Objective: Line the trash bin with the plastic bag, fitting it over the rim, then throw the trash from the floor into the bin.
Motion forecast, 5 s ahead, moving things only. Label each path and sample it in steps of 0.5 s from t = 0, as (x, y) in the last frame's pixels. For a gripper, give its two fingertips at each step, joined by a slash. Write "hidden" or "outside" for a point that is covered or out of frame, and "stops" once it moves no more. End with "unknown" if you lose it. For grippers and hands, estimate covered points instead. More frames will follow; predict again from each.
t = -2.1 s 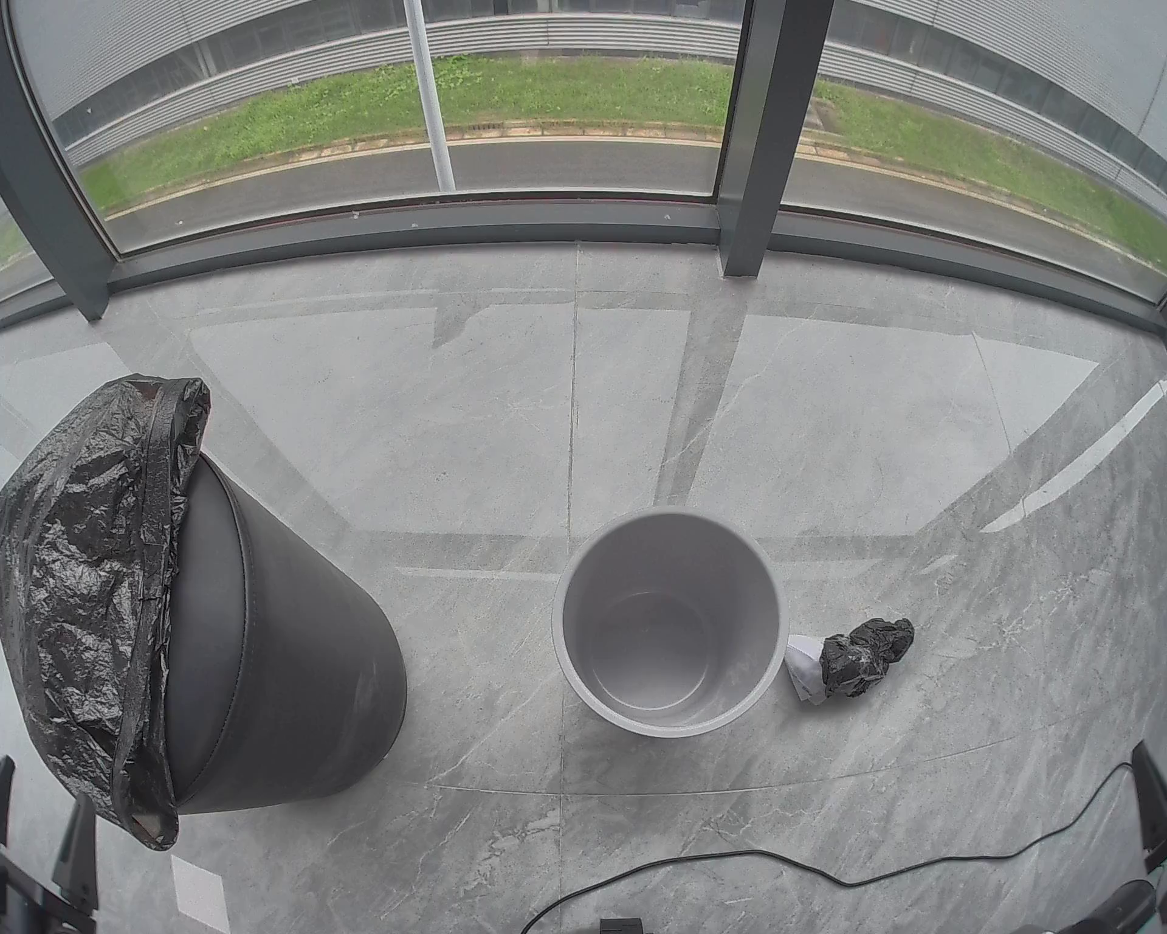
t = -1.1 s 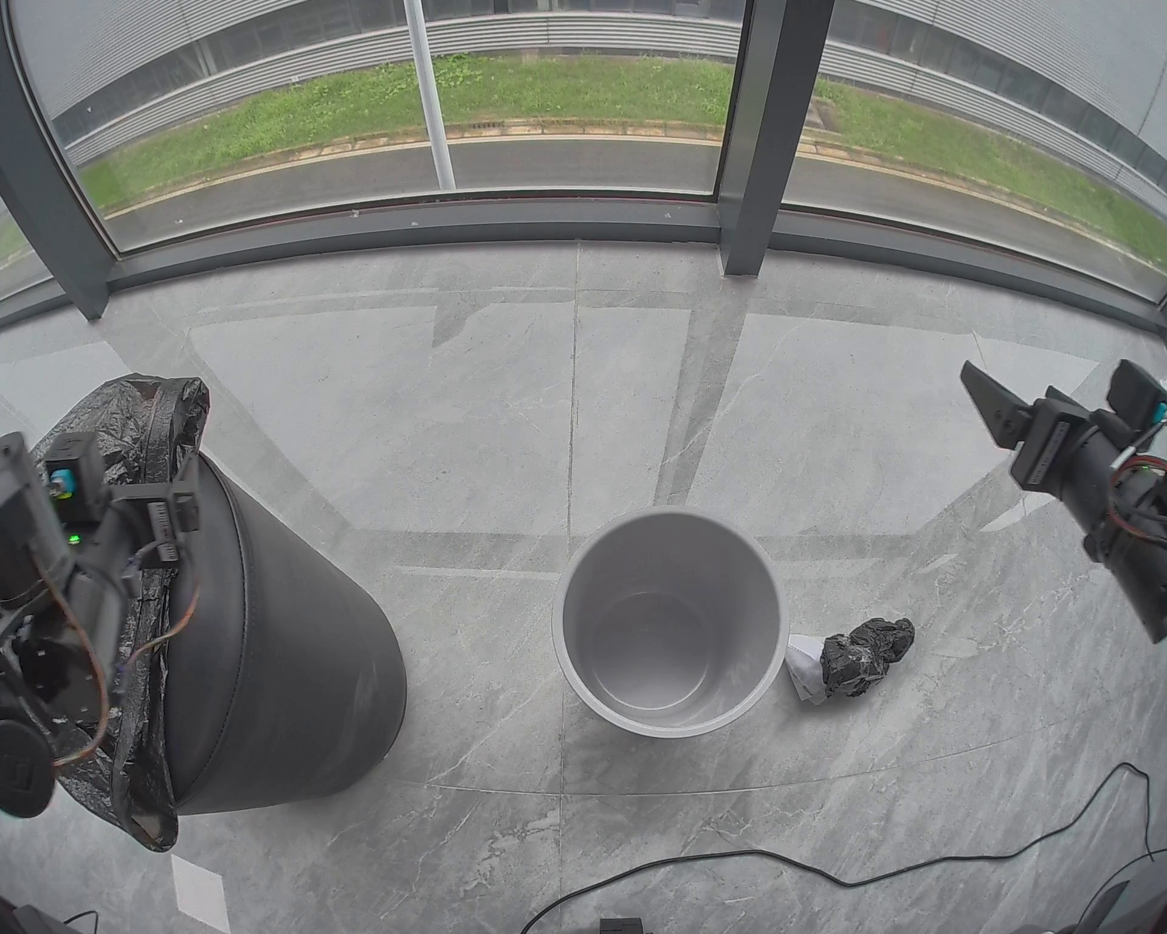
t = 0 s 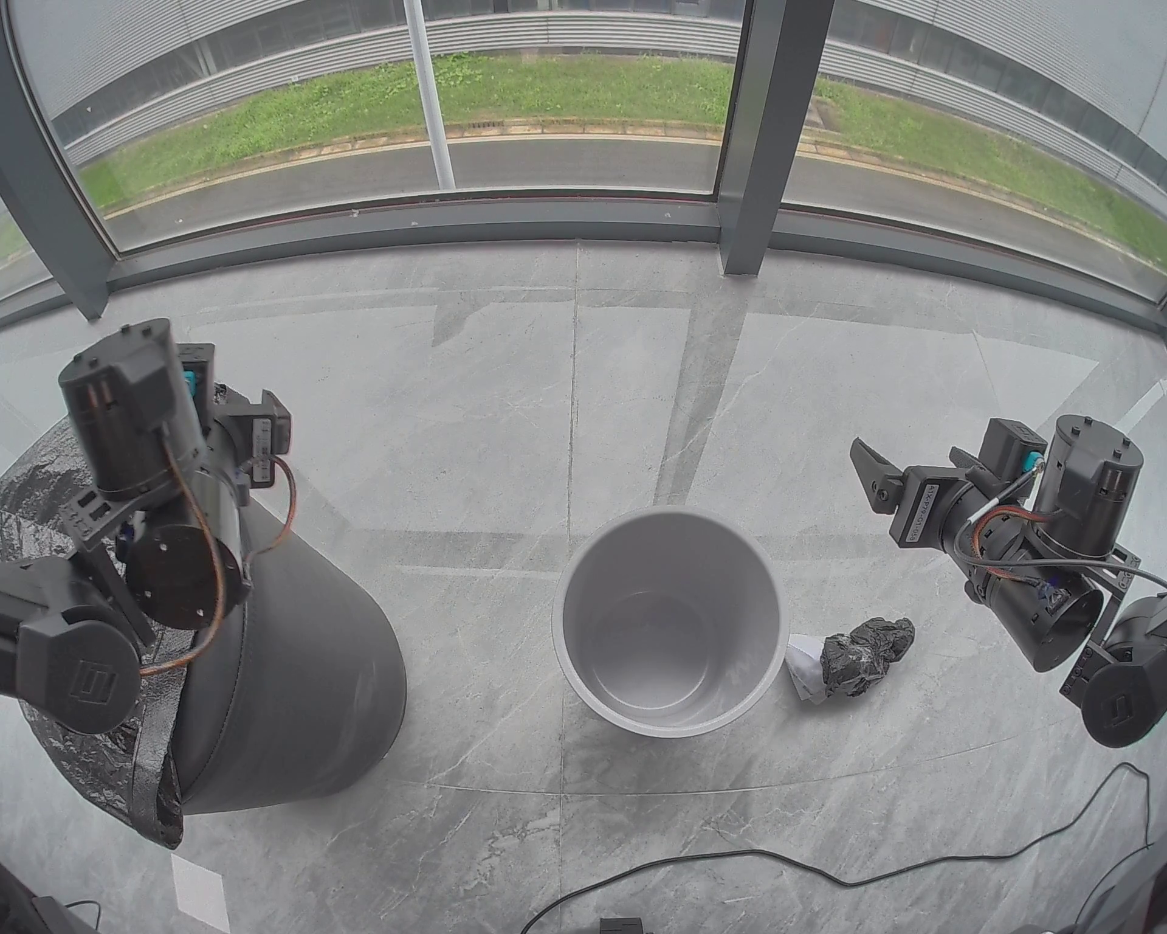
black plastic bag: (106, 602) (106, 602) (109, 602) (108, 602) (107, 602) (104, 602) (102, 602) (115, 578) (138, 537) (162, 486) (249, 404)
left gripper: (270, 394)/(197, 398) (243, 392)/(167, 398) (264, 427)/(182, 424) (248, 424)/(180, 420) (225, 415)/(173, 412) (197, 410)/(167, 408) (178, 411)/(166, 409) (184, 370)/(176, 369) (201, 300)/(194, 299) (210, 233)/(203, 230) (206, 139)/(200, 135)
right gripper: (853, 440)/(952, 447) (859, 437)/(956, 447) (861, 439)/(957, 449) (862, 441)/(958, 450) (863, 442)/(959, 451) (863, 444)/(959, 453) (864, 447)/(959, 455) (860, 446)/(955, 455) (853, 441)/(948, 453) (804, 472)/(898, 479) (719, 536)/(811, 527)

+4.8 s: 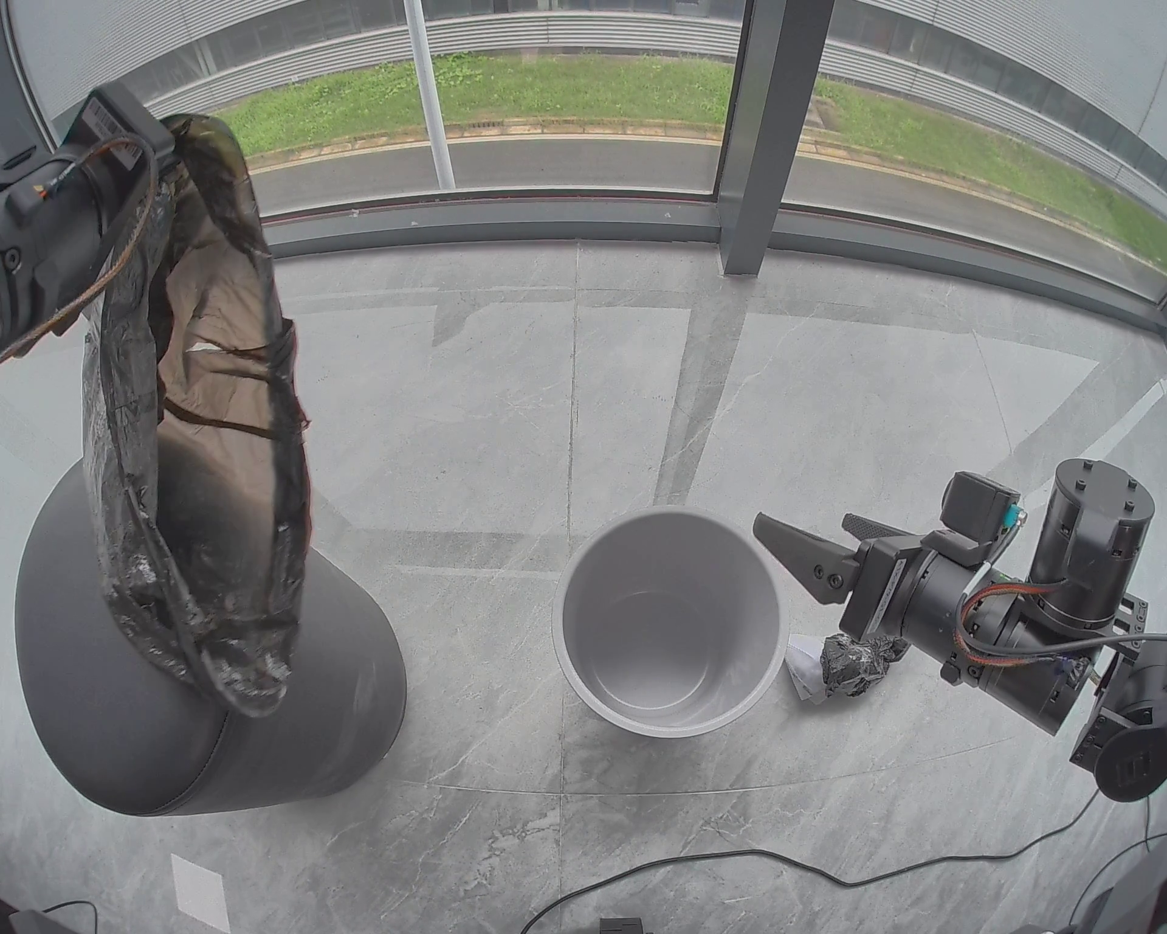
black plastic bag: (201, 416) (323, 387) (350, 387) (322, 385) (294, 384) (279, 387) (405, 475) (506, 576) (593, 679) (666, 675) (702, 648)
left gripper: (179, 142)/(171, 139) (248, 135)/(243, 130) (281, 88)/(275, 86) (256, 82)/(252, 80) (232, 77)/(228, 75) (215, 80)/(211, 78) (299, 248)/(294, 245) (399, 445)/(394, 441) (498, 626)/(492, 622) (534, 671)/(531, 668) (607, 671)/(604, 668)
right gripper: (757, 518)/(844, 518) (662, 564)/(760, 540) (501, 604)/(622, 571) (450, 622)/(554, 582) (398, 640)/(486, 594) (401, 649)/(456, 611) (538, 682)/(561, 666) (633, 718)/(642, 711) (698, 770)/(706, 763) (780, 713)/(784, 706) (782, 679)/(786, 671)

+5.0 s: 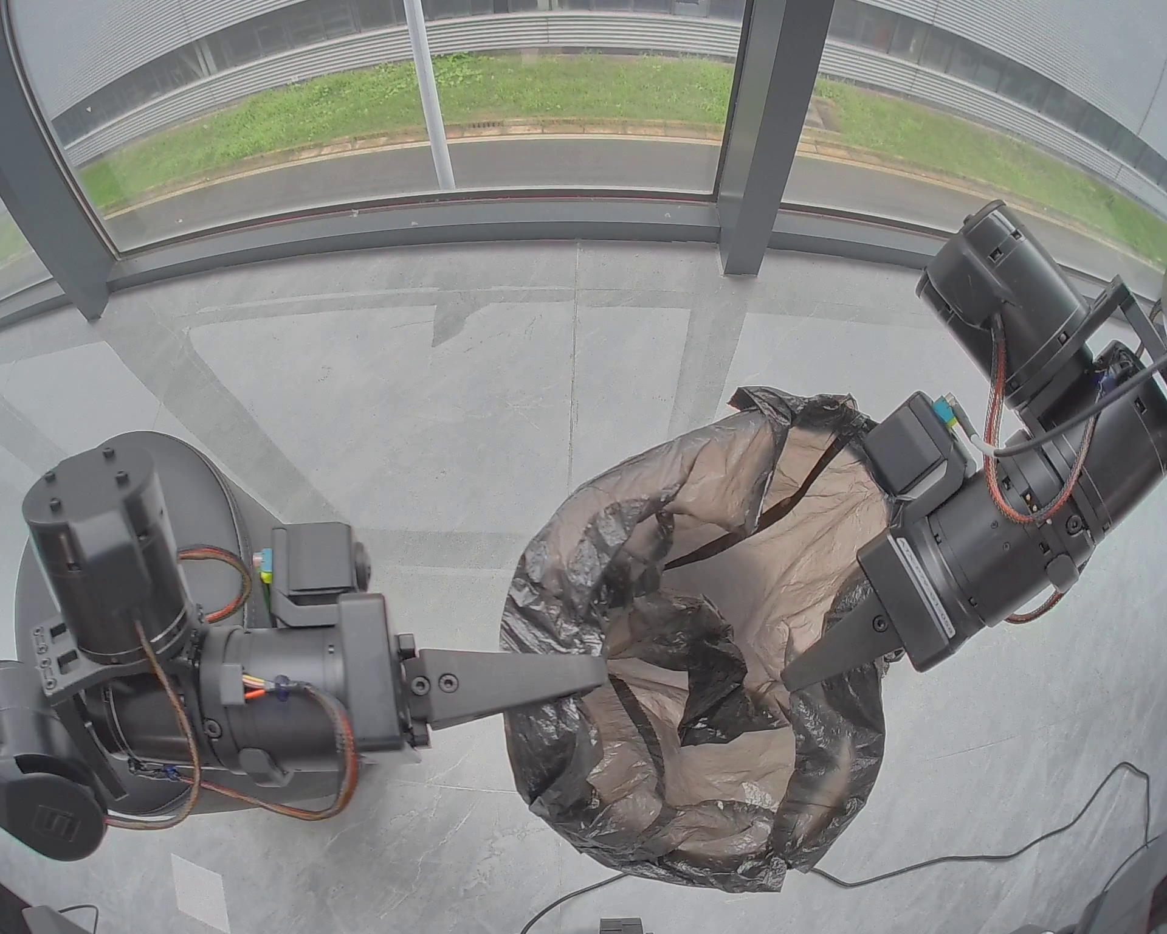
black plastic bag: (702, 648) (702, 636) (667, 617) (634, 613) (667, 649) (665, 631) (662, 630) (668, 634) (674, 631) (669, 624) (655, 618)
left gripper: (607, 671)/(604, 668) (625, 662)/(622, 659) (624, 644)/(620, 640) (567, 607)/(563, 606) (580, 633)/(576, 631) (593, 625)/(589, 623) (595, 621)/(591, 619) (589, 621)/(585, 619) (584, 622)/(580, 620) stops
right gripper: (782, 679)/(786, 671) (759, 652)/(763, 645) (704, 617)/(707, 609) (687, 615)/(691, 607) (749, 669)/(753, 662) (730, 633)/(734, 626) (719, 637)/(722, 630) (744, 640)/(748, 633) (770, 625)/(774, 618) (767, 608)/(771, 603) (755, 598)/(772, 586)

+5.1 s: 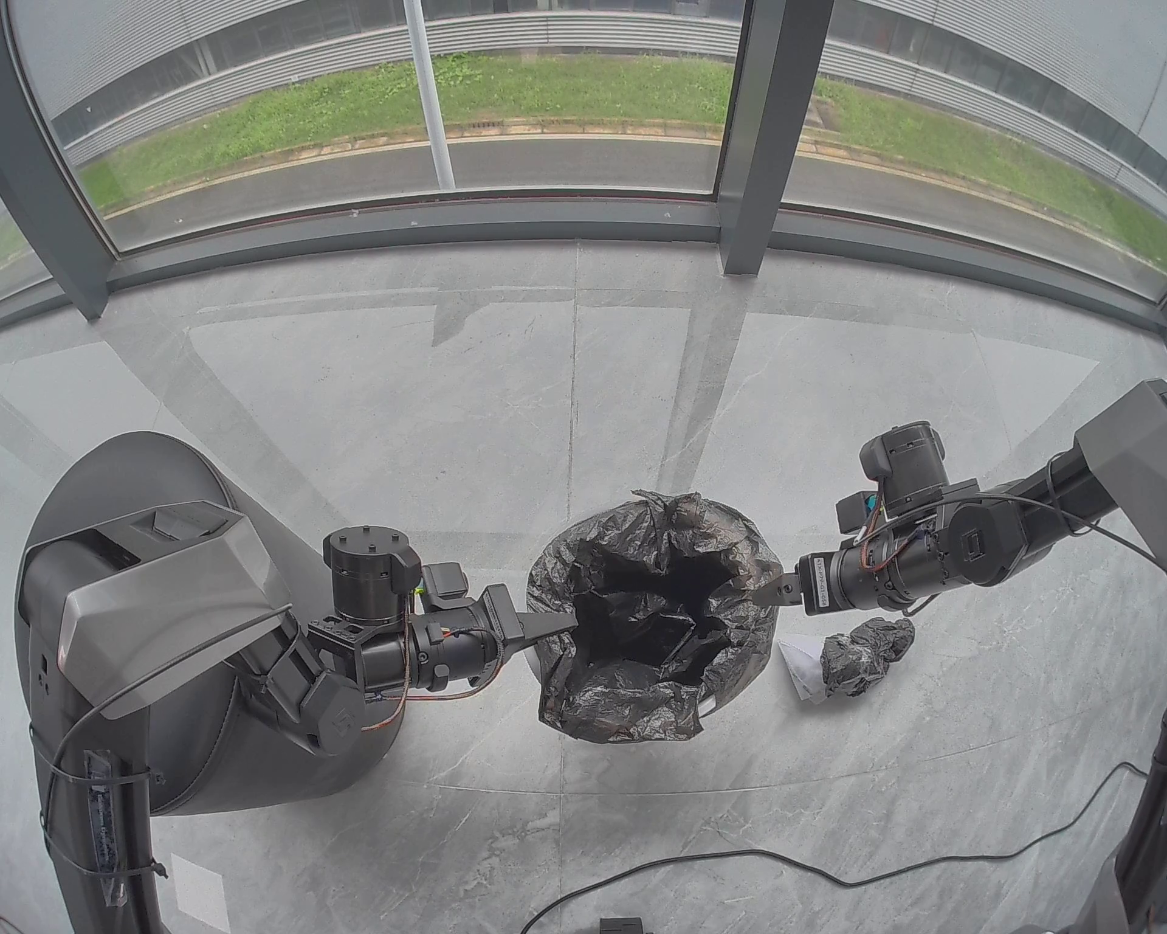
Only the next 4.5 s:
left gripper: (576, 620)/(573, 618) (537, 588)/(533, 590) (531, 575)/(517, 591) (533, 565)/(508, 600) (536, 556)/(498, 609) (566, 535)/(525, 587) (646, 630)/(594, 644) (560, 688)/(511, 715) (594, 719)/(542, 737) (604, 726)/(551, 744)
right gripper: (751, 597)/(773, 582) (739, 552)/(775, 545) (738, 547)/(777, 541) (739, 552)/(780, 544) (740, 556)/(782, 547) (740, 531)/(786, 522) (750, 531)/(794, 524) (837, 560)/(870, 553) (848, 607)/(879, 593) (828, 644)/(864, 633)

